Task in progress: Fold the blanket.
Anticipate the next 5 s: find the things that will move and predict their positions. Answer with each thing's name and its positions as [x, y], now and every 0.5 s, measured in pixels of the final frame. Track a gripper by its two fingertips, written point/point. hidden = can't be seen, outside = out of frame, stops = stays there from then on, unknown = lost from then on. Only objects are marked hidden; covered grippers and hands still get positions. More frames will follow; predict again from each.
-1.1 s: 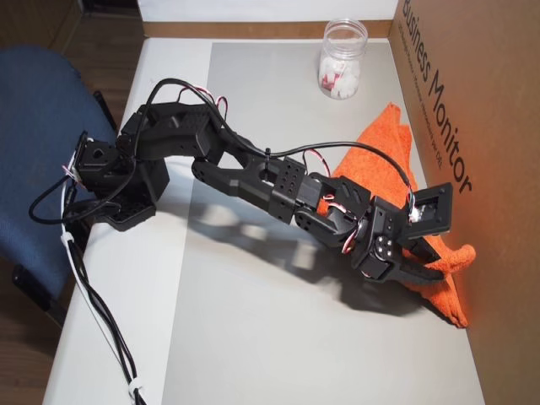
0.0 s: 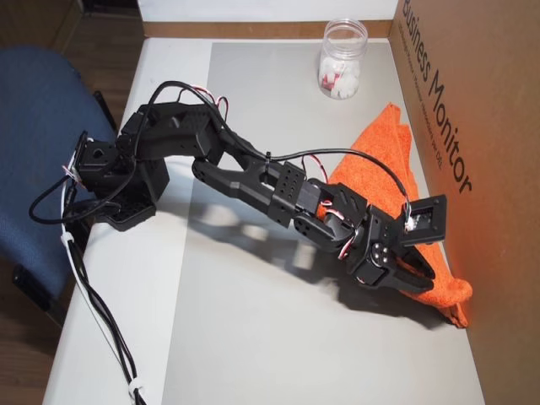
black gripper: [434, 286]/[435, 276] [431, 256]/[431, 247] [427, 226]/[427, 219] [424, 197]/[424, 190] [382, 205]/[381, 199] [372, 203]/[371, 197] [375, 197]/[374, 191] [379, 177]/[379, 171] [366, 167]/[366, 161] [341, 157]/[341, 151] [314, 152]/[314, 146]

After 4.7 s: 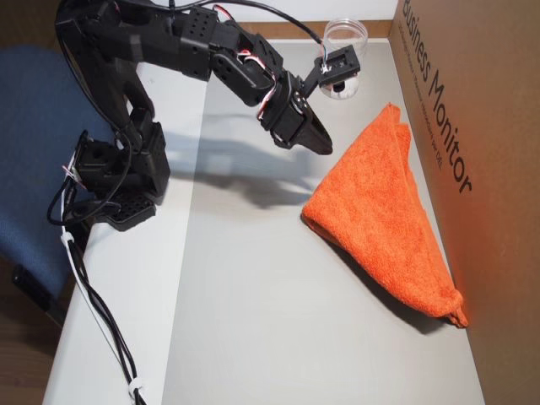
black gripper: [331, 153]/[332, 147] [302, 151]/[303, 146] [277, 136]/[278, 130] [269, 145]/[270, 139] [260, 155]/[262, 149] [252, 165]/[254, 159] [234, 176]/[237, 171] [220, 186]/[224, 181] stops

